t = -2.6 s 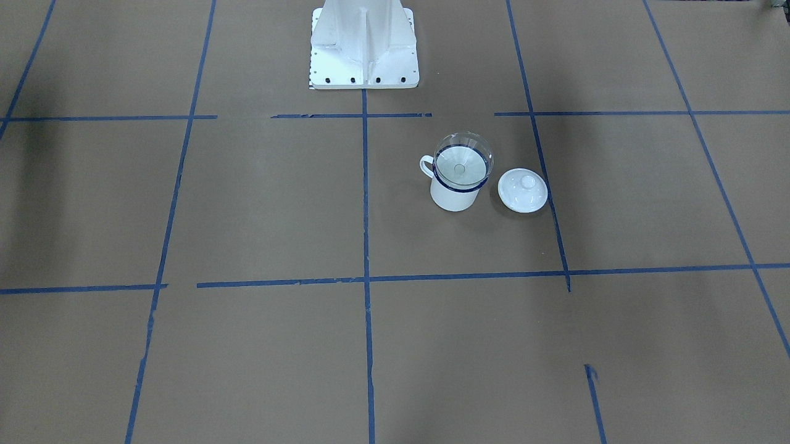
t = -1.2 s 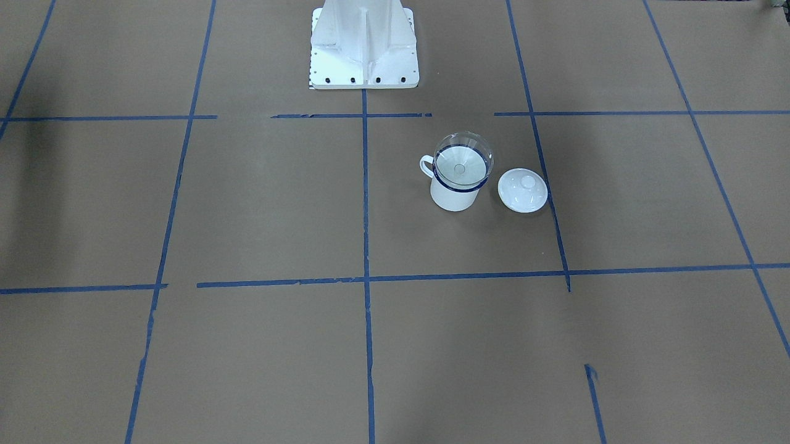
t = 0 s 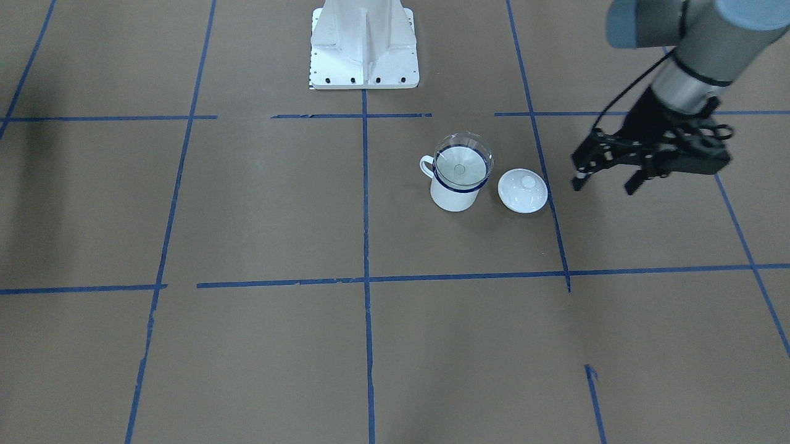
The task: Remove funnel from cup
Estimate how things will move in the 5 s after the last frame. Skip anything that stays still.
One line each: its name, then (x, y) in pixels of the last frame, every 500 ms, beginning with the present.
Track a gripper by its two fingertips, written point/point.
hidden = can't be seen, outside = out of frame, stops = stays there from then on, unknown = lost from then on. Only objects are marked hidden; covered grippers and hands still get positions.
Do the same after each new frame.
clear plastic funnel: (462, 163) (462, 163) (462, 163) (468, 169) (476, 177) (484, 185) (482, 272) (490, 321) (500, 348) stops
robot's left gripper: (562, 184)/(515, 183) (478, 164)/(433, 170) (462, 168)/(422, 175) (443, 171)/(438, 172) (443, 146)/(441, 146) (455, 173)/(453, 173) (470, 283)/(469, 284) (495, 349)/(494, 350) (504, 360)/(503, 363) (507, 333)/(495, 350) (527, 275)/(494, 283)

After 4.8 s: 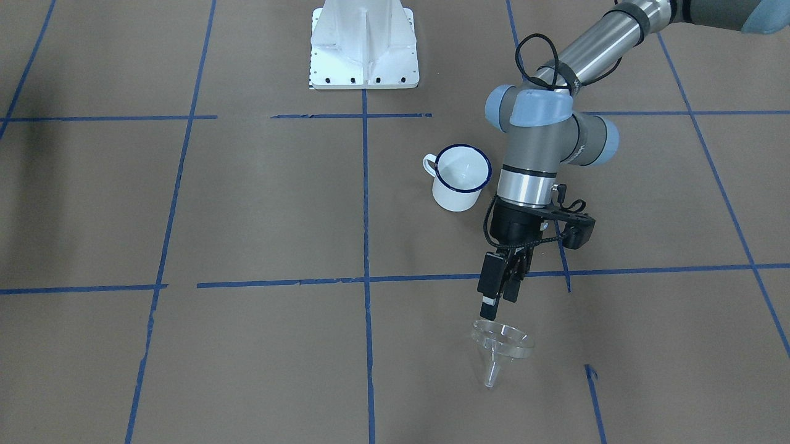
white round lid with knob: hidden (522, 190) (522, 190) (522, 190) (522, 190) (522, 190) (522, 190) (522, 190) (522, 190) (537, 177) (527, 163)
robot's left gripper: (510, 305)/(489, 321) (564, 240)/(520, 239) (611, 204)/(558, 197) (587, 182)/(541, 177) (559, 186)/(520, 183) (550, 189)/(518, 187) (542, 186)/(514, 184) (538, 186)/(516, 184) (534, 186)/(519, 185) (552, 174)/(536, 173) (543, 150)/(524, 149)

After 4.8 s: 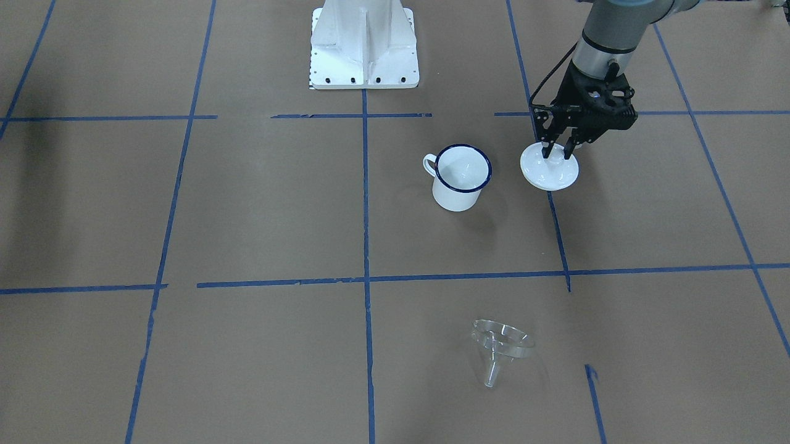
white round lid with knob: (549, 165) (504, 161) (464, 157) (465, 159) (465, 162) stops
robot's left gripper: (562, 159)/(545, 158) (511, 148)/(492, 148) (477, 149)/(460, 150) (477, 151)/(459, 152) (476, 154)/(459, 155) (475, 159)/(458, 160) (475, 159)/(458, 160) (478, 161)/(460, 162) (495, 156)/(452, 156) (593, 174)/(542, 164) (783, 187)/(725, 173)

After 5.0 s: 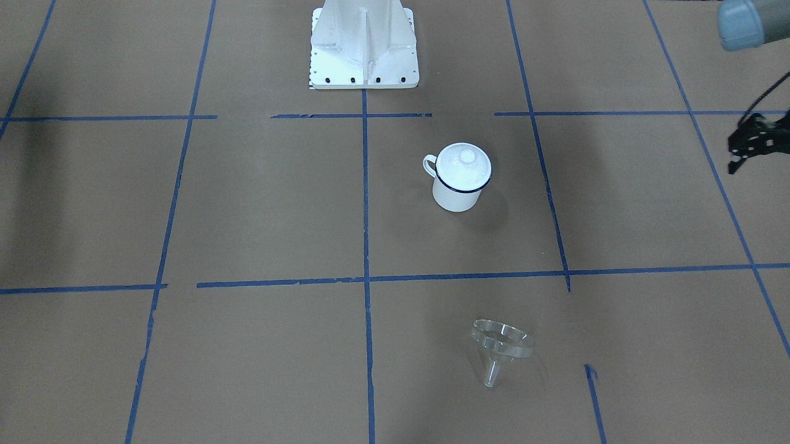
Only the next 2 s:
robot's left gripper: outside/(732, 172) outside outside stops

